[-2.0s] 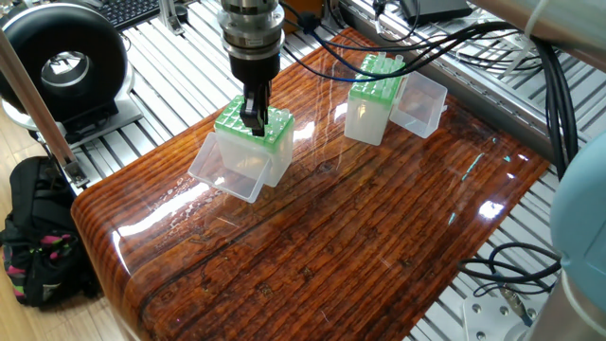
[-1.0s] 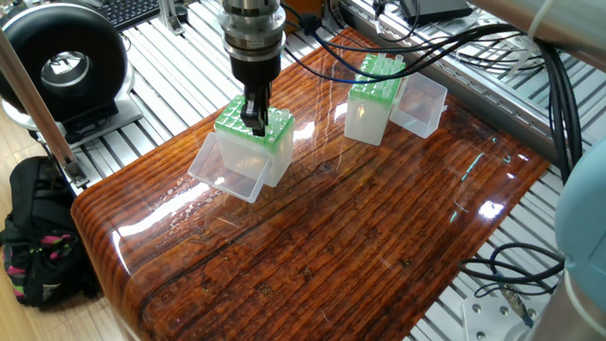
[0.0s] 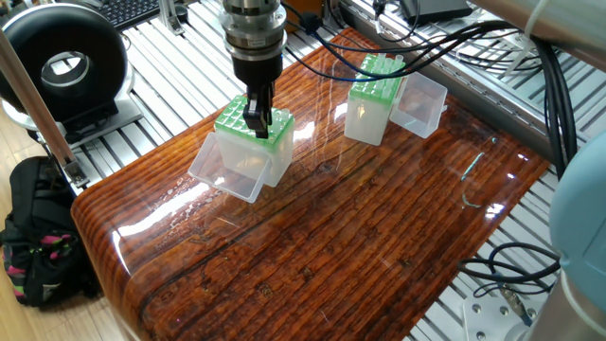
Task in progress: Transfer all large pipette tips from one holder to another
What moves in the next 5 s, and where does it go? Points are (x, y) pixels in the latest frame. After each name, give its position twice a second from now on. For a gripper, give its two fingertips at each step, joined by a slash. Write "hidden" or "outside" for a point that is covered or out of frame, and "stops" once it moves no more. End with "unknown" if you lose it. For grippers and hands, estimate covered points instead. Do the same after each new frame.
clear large pipette tip: (265, 149) (265, 149) (265, 149) (265, 149) (265, 149) (265, 149) (265, 149) (265, 149) (265, 149) (265, 149) (264, 134)
gripper: (260, 137)/(264, 123) (259, 135)/(263, 122) (256, 137)/(260, 124) (258, 142)/(262, 130) (259, 141)/(263, 131) (261, 139)/(264, 130) (262, 137)/(264, 131) (260, 134)/(263, 129) (258, 124)/(260, 118) (255, 107)/(257, 101) (251, 89)/(254, 84)

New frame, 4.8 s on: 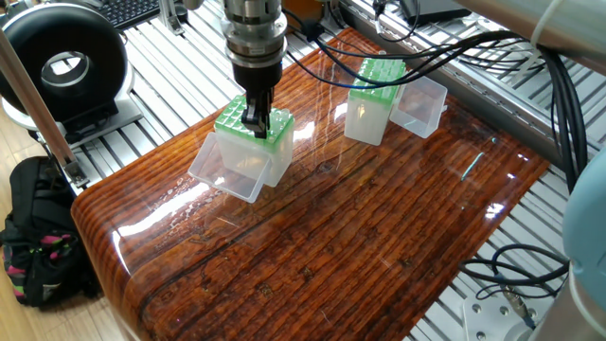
clear large pipette tip: (265, 149) (262, 113) (260, 99) (260, 99) (265, 89) (286, 76) (312, 63) (332, 53) (347, 56) (366, 54) (375, 49)
gripper: (254, 102)/(257, 96) (251, 86)/(254, 81) (255, 77)/(257, 72) (257, 75)/(260, 71) (266, 69)/(267, 67) (262, 61)/(264, 59) (263, 47)/(264, 44) (303, 24)/(304, 22) (335, 29)/(335, 25) (347, 32)/(348, 29) (370, 32)/(371, 29)

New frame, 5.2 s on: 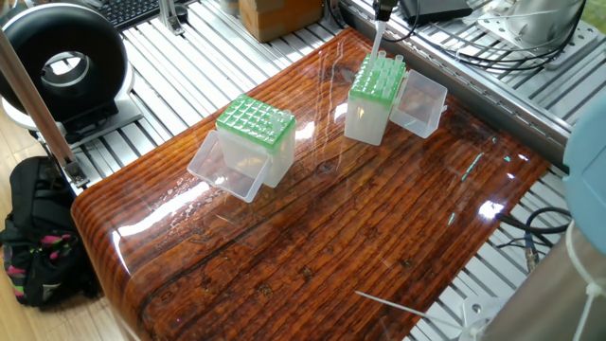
gripper: (378, 23)/(379, 20) (380, 20)/(380, 16) (379, 21)/(379, 18) (382, 27)/(382, 24) (384, 27)/(385, 24) (383, 28)/(384, 24) (382, 31)/(382, 26) (383, 35)/(383, 24) (384, 36)/(384, 24) (366, 40)/(368, 28) (347, 51)/(352, 40)

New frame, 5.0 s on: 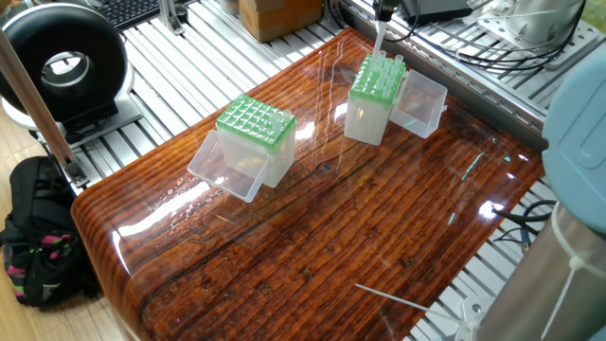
clear large pipette tip: (378, 45) (377, 56) (372, 97) stops
gripper: (376, 38)/(377, 27) (352, 47)/(357, 36) (333, 59)/(340, 49) (322, 72)/(328, 63) (314, 77)/(319, 68) (291, 90)/(297, 81) (257, 110)/(265, 102) (253, 109)/(260, 103) (249, 114)/(257, 107) (255, 117)/(265, 107) (259, 120)/(269, 109)

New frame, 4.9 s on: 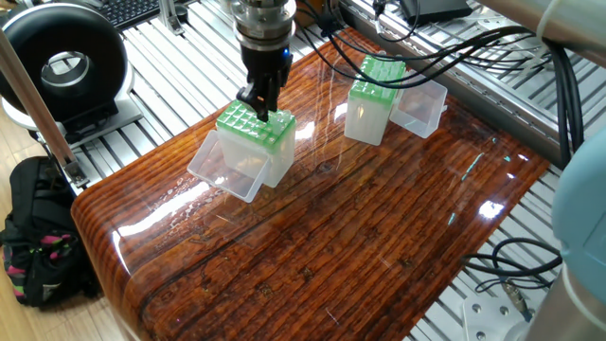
clear large pipette tip: (275, 142) (275, 142) (275, 142) (275, 142) (275, 142) (275, 138) (272, 119) (270, 98) (273, 92) (279, 88) (313, 86)
gripper: (260, 121)/(270, 111) (264, 125)/(273, 115) (266, 127)/(274, 117) (267, 126)/(274, 118) (269, 125)/(273, 120) (269, 120)/(272, 117) (267, 104)/(269, 102) (264, 78)/(266, 76) (271, 66)/(273, 64) (278, 60)/(280, 58) (309, 59)/(309, 58)

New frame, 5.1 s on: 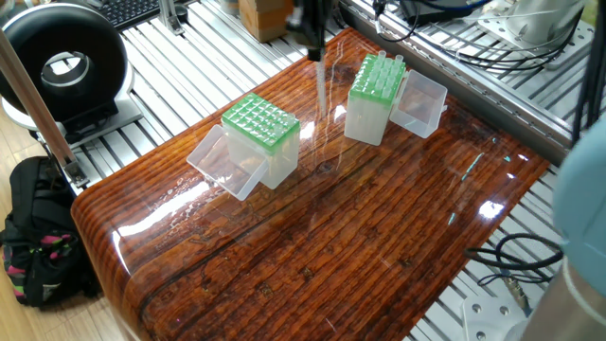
clear large pipette tip: (321, 86) (325, 87) (327, 92) (327, 92) (327, 92) (363, 50) (366, 52) (373, 58) stops
gripper: (313, 59)/(313, 58) (325, 65)/(325, 64) (319, 68)/(319, 67) (334, 45)/(334, 44) (353, 27)/(353, 27) (364, 25)/(364, 25) (368, 29)/(369, 29) (372, 33)/(372, 33) stops

